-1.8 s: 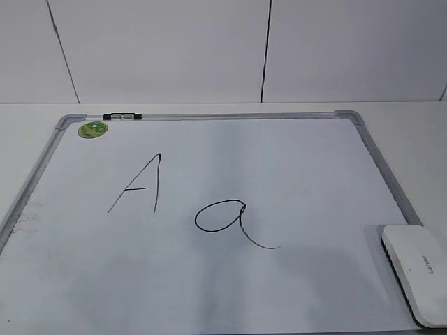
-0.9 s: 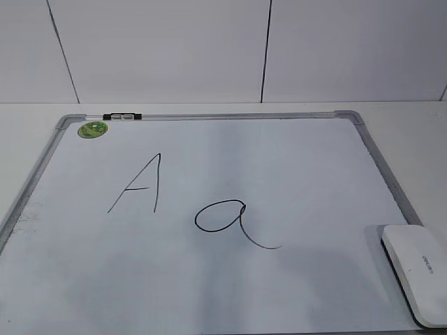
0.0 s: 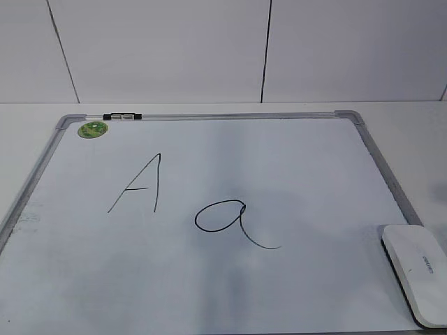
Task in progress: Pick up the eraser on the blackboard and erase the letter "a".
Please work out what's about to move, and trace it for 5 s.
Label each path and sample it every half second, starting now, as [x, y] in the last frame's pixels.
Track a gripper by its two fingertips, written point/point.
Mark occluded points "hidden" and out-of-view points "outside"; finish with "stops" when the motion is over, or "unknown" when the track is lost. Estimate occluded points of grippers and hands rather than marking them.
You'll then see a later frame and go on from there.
robot's right gripper: outside outside outside outside outside [424, 269]/outside [423, 271]/outside [414, 264]/outside [409, 263]/outside [408, 272]/outside [402, 279]/outside

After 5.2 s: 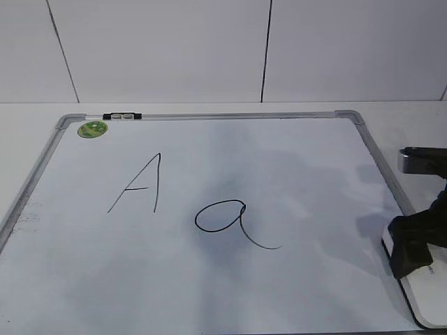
white board eraser: [422, 275] [422, 275] [422, 275] [422, 275] [422, 275] [422, 275] [422, 275] [422, 275] [422, 275] [423, 274] [431, 266]
robot's right gripper: [399, 279]/outside [397, 277]/[446, 274] [397, 279]/[446, 275] [399, 280]/[446, 277] [399, 280]/[445, 277] [400, 280]/[445, 277] [399, 285]/[444, 282] [398, 285]/[441, 282] [399, 285]/[440, 282] [400, 286]/[440, 283] [410, 271]/outside

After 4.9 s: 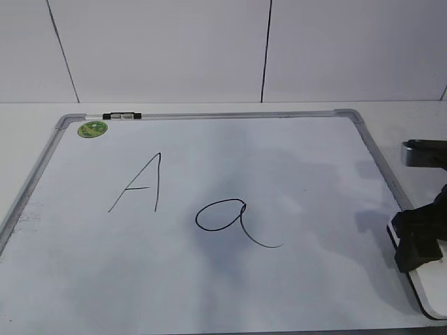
white board eraser: [427, 268] [446, 254] [446, 244] [446, 246] [446, 246] [446, 246] [446, 246] [446, 244] [446, 241] stops
robot's left gripper: outside outside outside outside outside outside outside outside/[3, 219] outside/[25, 195] [14, 192]/[40, 192] [8, 196]/[31, 194]
robot's right gripper: [406, 274]/outside [432, 263]/outside outside [445, 267]/outside [445, 267]/outside [445, 267]/outside [445, 267]/outside [443, 264]/outside stops

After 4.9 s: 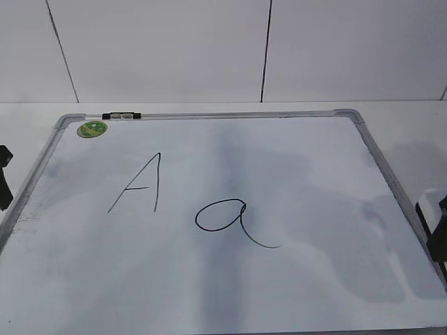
white board eraser: [446, 240] [446, 240] [446, 239] [446, 232] [445, 226] [413, 229] [337, 216] [295, 213] [256, 228] [218, 251] [225, 242]
robot's left gripper: [9, 195]/[32, 193] [19, 208]/[35, 206] [25, 203]/[36, 201] [28, 208]/[37, 206] [33, 209]/[37, 208] stops
robot's right gripper: [442, 261]/outside [442, 261]/outside [441, 259]/outside [440, 258]/outside [440, 251]/outside [395, 241]/[435, 233] [304, 219]/[337, 207] [266, 210]/[295, 196] [236, 231]/[263, 211] [181, 278]/[209, 247] [195, 261]/[224, 234]

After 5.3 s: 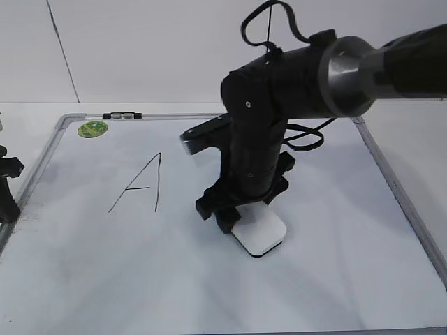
white board eraser: [249, 223] [282, 201] [259, 212] [223, 184] [247, 160] [305, 147] [367, 173] [381, 198] [378, 193] [376, 189] [375, 188]
robot's right gripper: [226, 230]/[255, 210] [262, 205]/[291, 191] [234, 221]/[262, 203] [191, 203]/[221, 183] [221, 168]/[250, 152] [281, 146]/[312, 137] [347, 177]/[380, 171] [355, 197]/[389, 194] [355, 194]/[389, 192] [351, 189]/[386, 187] [349, 168]/[392, 166]

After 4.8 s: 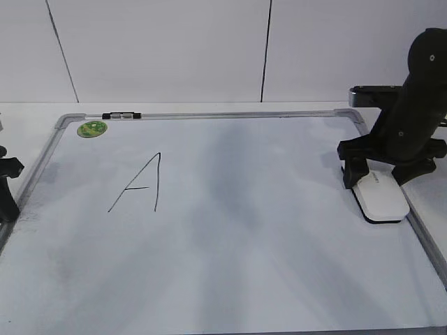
robot's left gripper: [32, 210]/[37, 209] [27, 194]/[45, 191] [3, 121]/[30, 118] outside outside outside stops
robot's right gripper: [347, 185]/[389, 183] [357, 143]/[401, 139] [377, 140]/[423, 135] [409, 105]/outside outside outside stops

